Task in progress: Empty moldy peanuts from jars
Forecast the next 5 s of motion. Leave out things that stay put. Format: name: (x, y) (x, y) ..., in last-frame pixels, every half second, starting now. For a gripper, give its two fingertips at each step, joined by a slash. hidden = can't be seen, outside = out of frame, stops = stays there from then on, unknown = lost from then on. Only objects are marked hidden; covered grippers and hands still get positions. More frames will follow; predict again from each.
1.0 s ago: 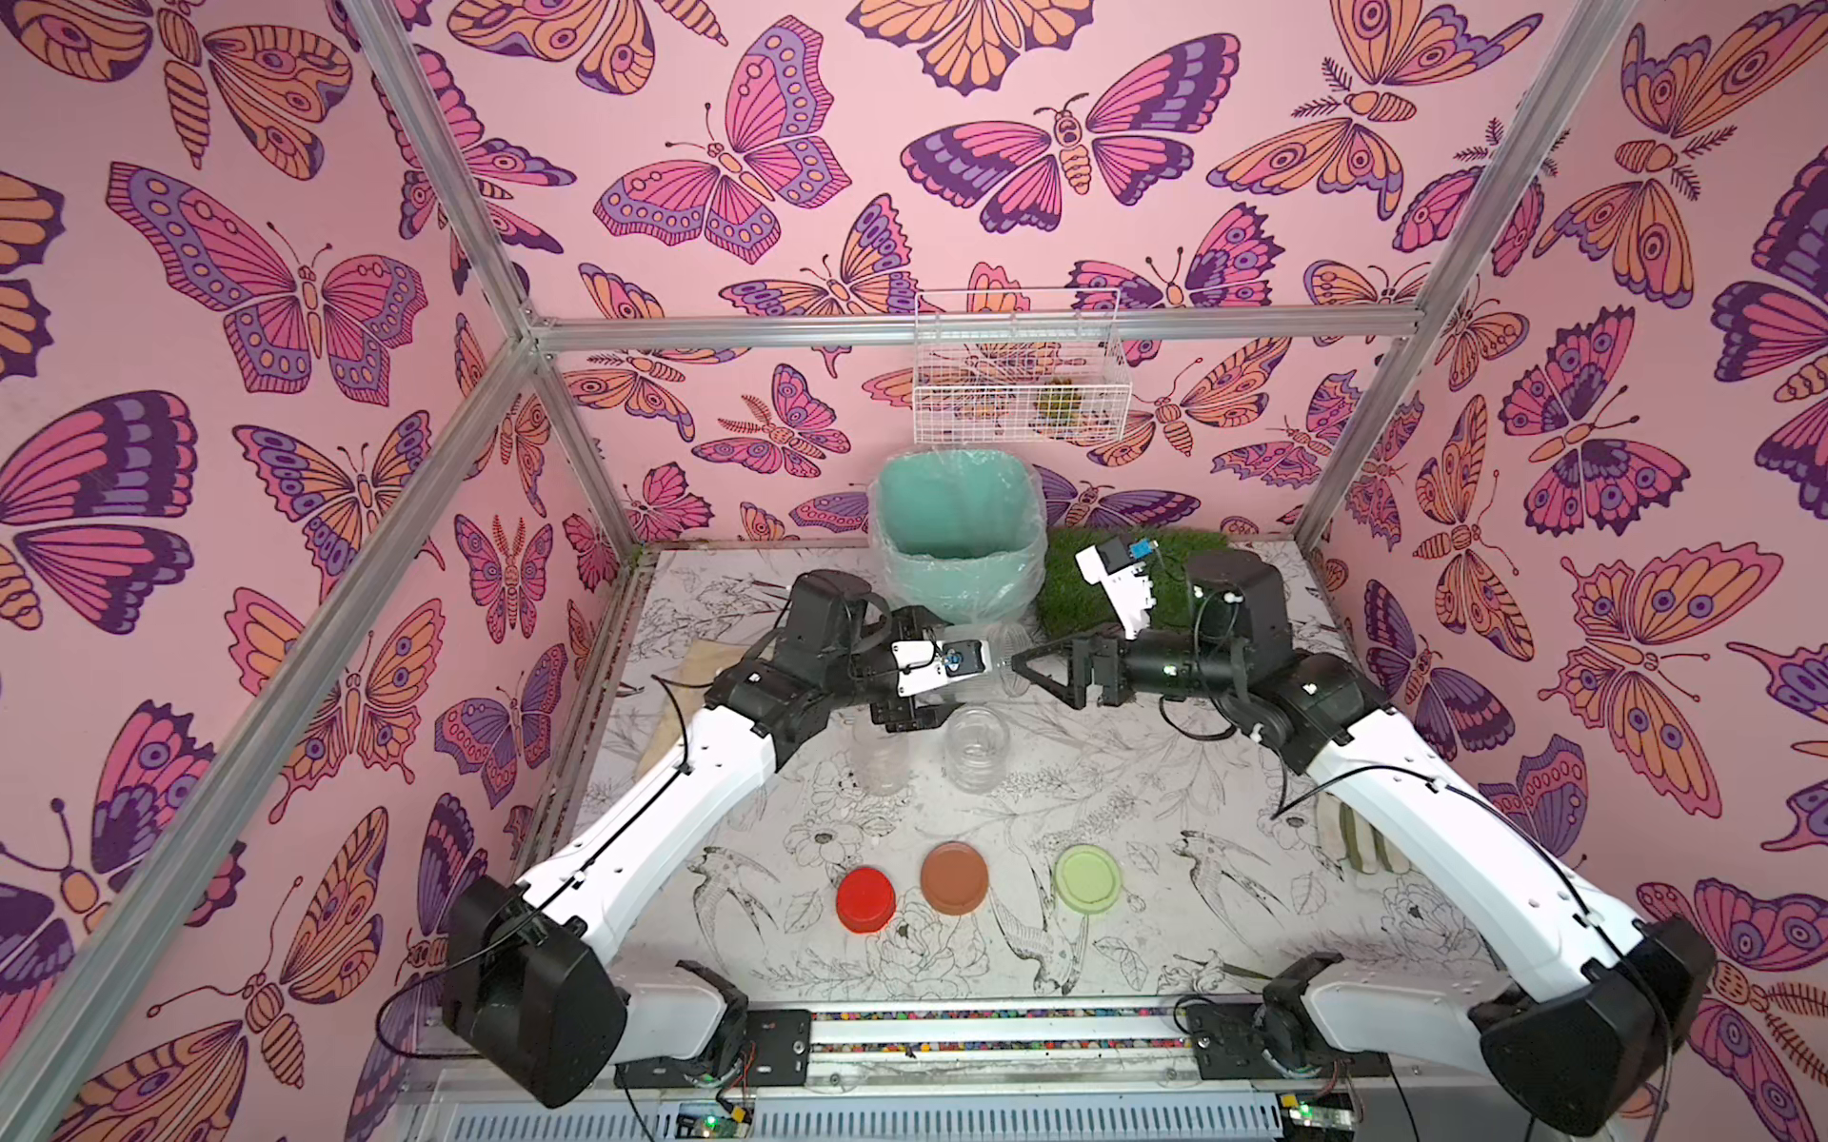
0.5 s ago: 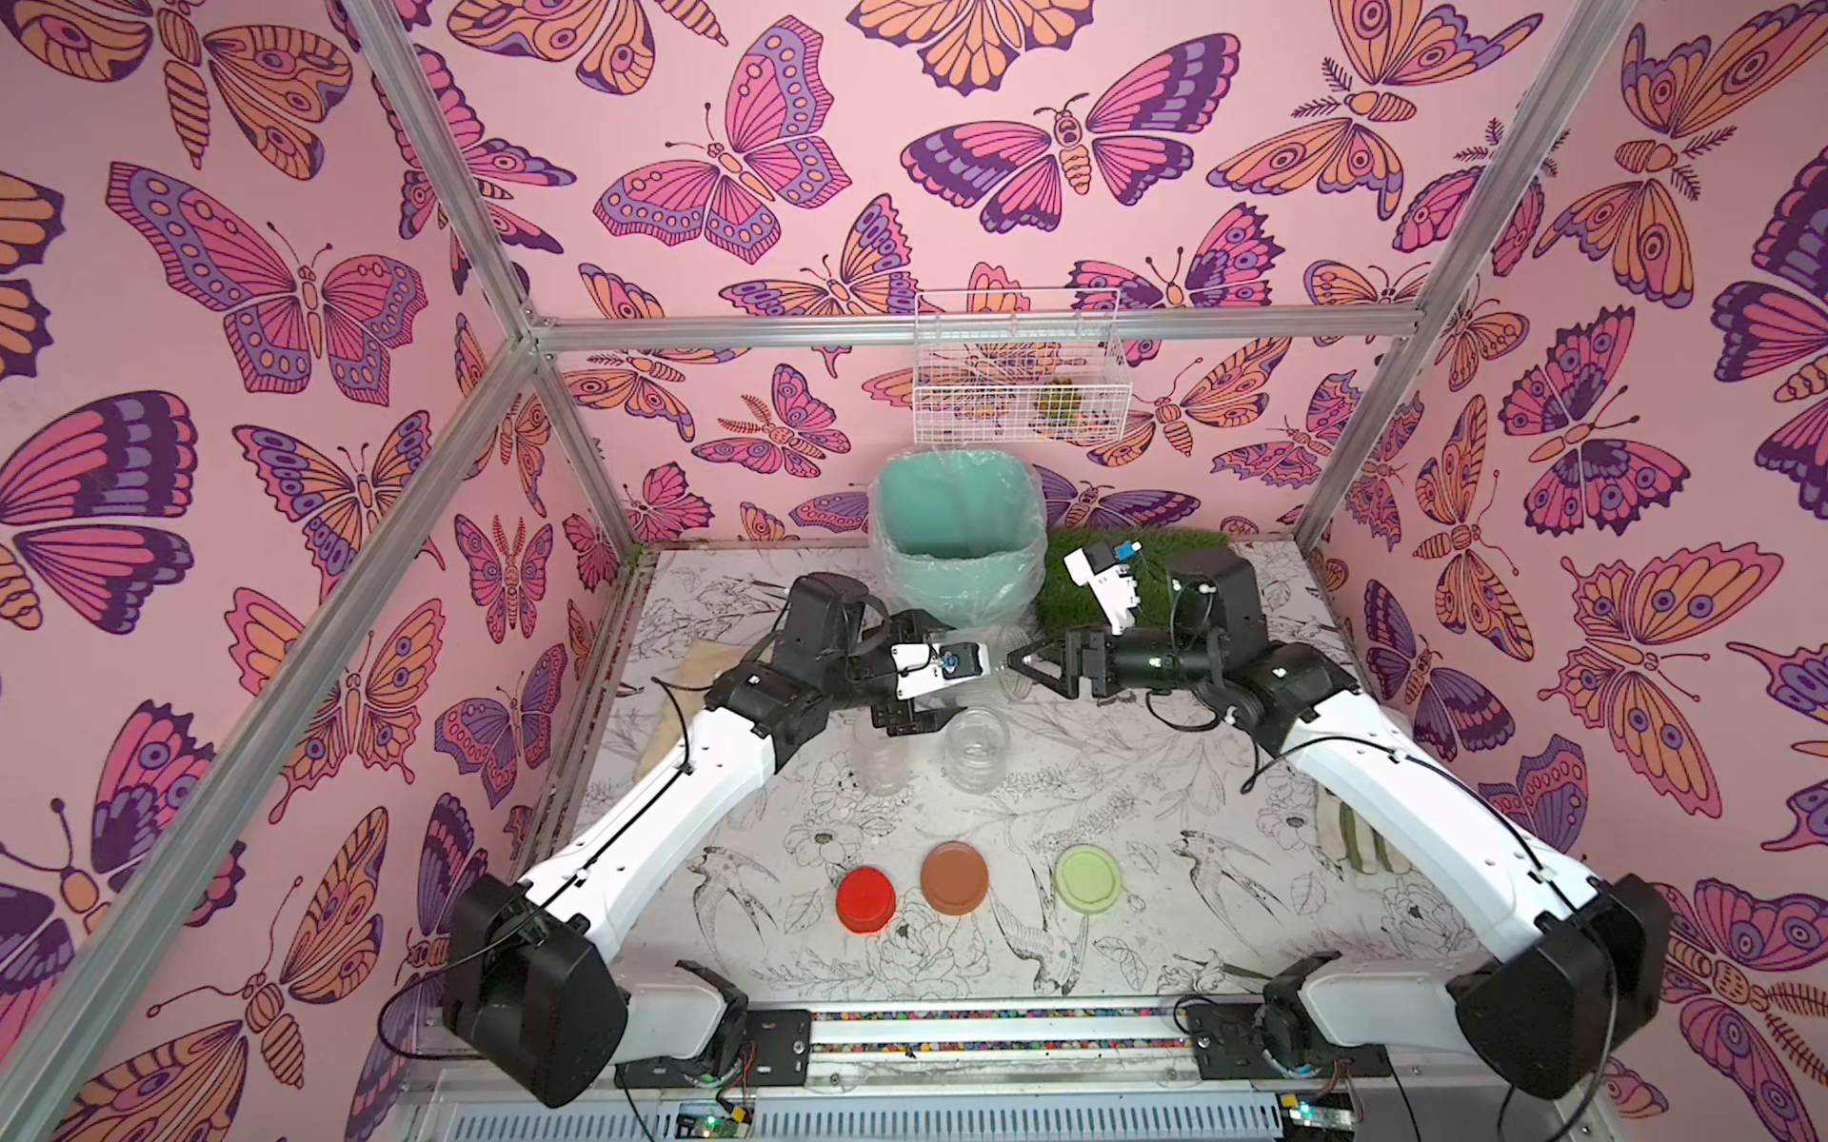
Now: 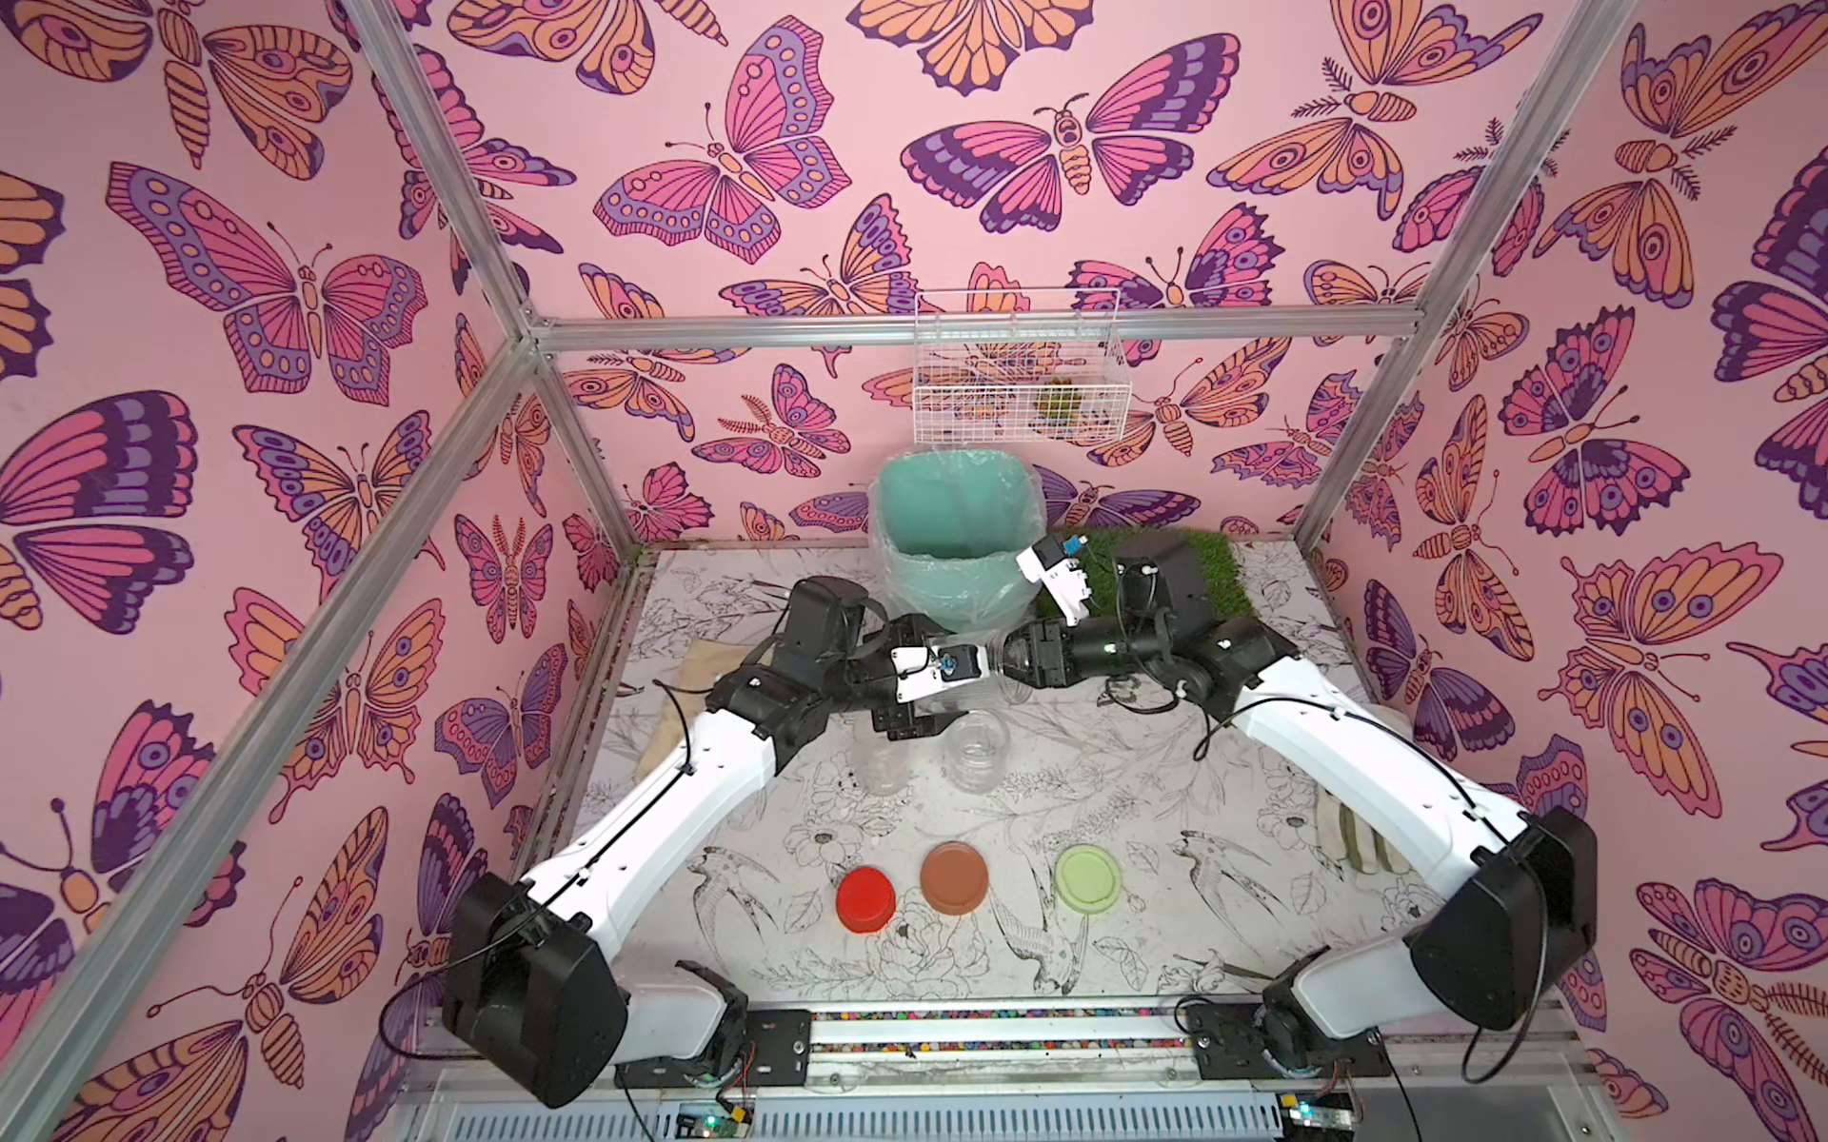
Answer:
clear plastic jar: (977, 665) (985, 665) (1045, 641) (1093, 696) (1102, 734) (1097, 741) (1090, 743) stops
robot's left gripper: (956, 639)/(966, 709) (951, 646)/(967, 713) (942, 643)/(965, 725) (924, 656)/(954, 736) (926, 693)/(954, 771) (922, 694)/(950, 773) (918, 692)/(947, 769) (905, 674)/(943, 747) (769, 589)/(845, 623) (684, 667)/(763, 666) (689, 714)/(762, 703)
robot's right gripper: (980, 657)/(994, 653) (986, 662)/(992, 661) (1062, 633)/(1067, 633) (1134, 674)/(1142, 672) (1129, 721)/(1136, 718) (1113, 726)/(1120, 723) (1102, 729)/(1115, 724) (1083, 721)/(1133, 705) (1137, 638)/(1216, 631) (1181, 658)/(1261, 656) (1180, 677)/(1256, 678)

